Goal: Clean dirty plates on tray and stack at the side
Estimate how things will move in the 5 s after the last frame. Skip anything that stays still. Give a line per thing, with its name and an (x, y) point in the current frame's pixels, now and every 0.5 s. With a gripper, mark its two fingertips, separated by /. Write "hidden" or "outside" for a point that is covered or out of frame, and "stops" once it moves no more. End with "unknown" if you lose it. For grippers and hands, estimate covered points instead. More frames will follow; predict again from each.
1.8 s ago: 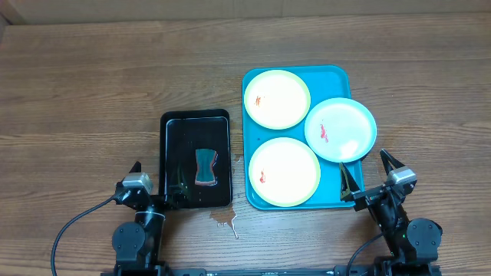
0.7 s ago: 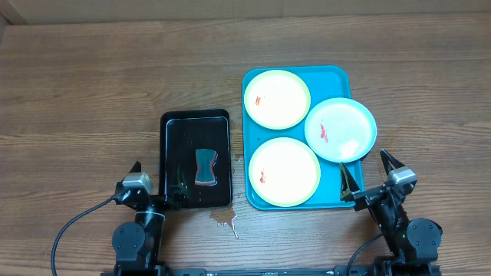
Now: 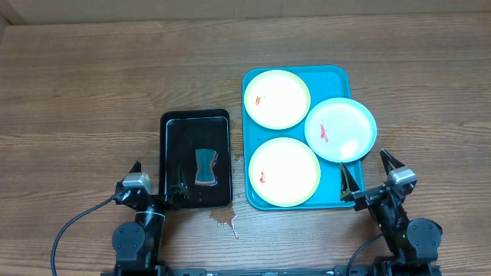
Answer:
green and orange sponge: (206, 167) (206, 167) (206, 167) (206, 167) (206, 167) (206, 169) (204, 168) (209, 155) (242, 146) (276, 162) (269, 166)
robot's left gripper: (139, 164)/(177, 160) (142, 160)/(179, 158) (135, 152)/(176, 150) (142, 133)/(182, 124) (169, 156)/(198, 147) (193, 167)/(213, 165) (202, 169)/(203, 169) (203, 142)/(203, 142) (243, 130)/(243, 130) (279, 158)/(279, 158) (254, 157)/(254, 157)
robot's right gripper: (342, 163)/(381, 151) (339, 165)/(377, 151) (347, 161)/(388, 143) (342, 131)/(378, 125) (327, 148)/(358, 152) (321, 164)/(355, 174) (318, 168)/(348, 178) (313, 168)/(322, 169) (318, 166)/(318, 166) stops

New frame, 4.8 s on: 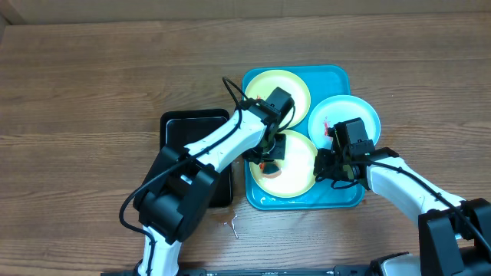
green and orange sponge: (270, 166) (267, 167) (263, 169) (264, 164) (279, 159) (288, 167) (273, 171) (261, 163) (245, 145) (193, 140) (196, 160)
robot's left gripper: (267, 159)/(267, 159) (265, 155)/(265, 155) (281, 164)/(282, 164) (254, 161)/(254, 161) (284, 151)/(284, 151) (301, 172)/(301, 172) (277, 171)/(278, 171) (253, 161)/(253, 161) (256, 138)/(256, 138) (180, 128)/(180, 128) (191, 156)/(194, 155)

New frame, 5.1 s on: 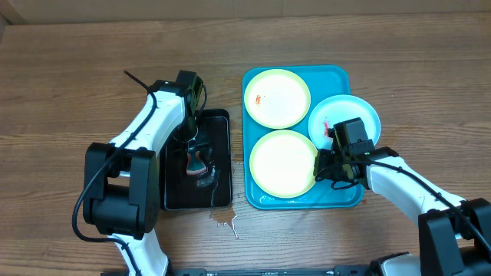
yellow plate: (285, 164) (256, 153) (228, 143) (210, 136) (206, 133) (210, 130) (213, 126) stops
robot's left gripper: (186, 156)/(200, 153) (150, 140)/(188, 125) (102, 147)/(139, 121) stops
robot's right gripper: (319, 168)/(319, 168) (324, 170)/(325, 170) (269, 124)/(270, 124) (251, 121)/(251, 121) (243, 127)/(243, 127) (242, 126)/(242, 126) (245, 122)/(245, 122) stops

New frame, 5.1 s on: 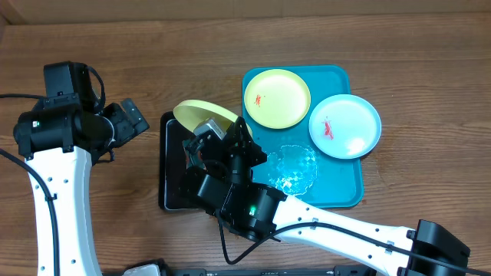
yellow plate: (213, 125) (213, 125) (212, 125) (208, 120) (334, 124) (427, 132) (395, 146) stops
light blue plate: (345, 126) (345, 126) (345, 126) (345, 126) (345, 126) (345, 126) (344, 126) (343, 126) (342, 128) (332, 137) (304, 149)
robot's right gripper: (245, 122)/(245, 122) (245, 122)/(245, 122) (245, 121)/(245, 121) (254, 110)/(254, 110) (440, 102)/(440, 103) (443, 168)/(443, 169) (402, 168)/(414, 183) (389, 121)/(407, 136) (368, 132)/(380, 136) (373, 144)/(373, 144) (324, 165)/(325, 165)

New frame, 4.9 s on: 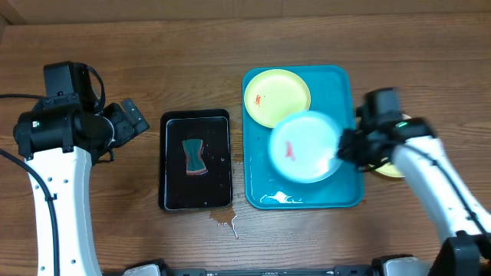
green and orange sponge: (195, 157) (195, 157) (195, 157) (195, 157) (195, 159) (194, 159) (190, 152) (192, 164) (191, 153) (198, 143) (214, 142)
light blue plate: (306, 146) (296, 158) (286, 169) stops
robot's left gripper: (102, 149)/(139, 123) (102, 149)/(139, 123) (133, 143)/(170, 122) (171, 141)/(197, 135) (193, 157)/(196, 157) (192, 157)/(193, 157) (187, 139)/(187, 139) (191, 159)/(191, 159) (190, 146)/(190, 146) (194, 135)/(194, 134) (213, 132)/(213, 132)
robot's right gripper: (339, 155)/(339, 155) (320, 174)/(327, 176) (326, 135)/(338, 139) (327, 143)/(340, 146) (327, 144)/(339, 147) (332, 146)/(344, 149) (337, 150)/(350, 153) (337, 153)/(350, 157) (339, 152)/(352, 157) (324, 158)/(340, 162) (319, 163)/(329, 166)

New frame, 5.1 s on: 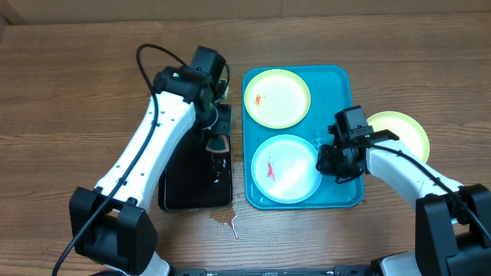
green and orange sponge: (218, 141) (262, 148) (276, 158) (274, 164) (269, 164) (275, 166) (277, 167) (270, 162) (275, 162) (274, 173) (251, 152)
robot's left gripper: (218, 132)/(218, 132) (263, 130)/(263, 130) (276, 157)/(276, 157) (274, 150)/(274, 150) (265, 167)/(265, 167) (274, 149)/(274, 149) (280, 173)/(280, 173) (260, 149)/(260, 149) (290, 164)/(291, 164) (271, 168)/(271, 168) (251, 133)/(251, 133)

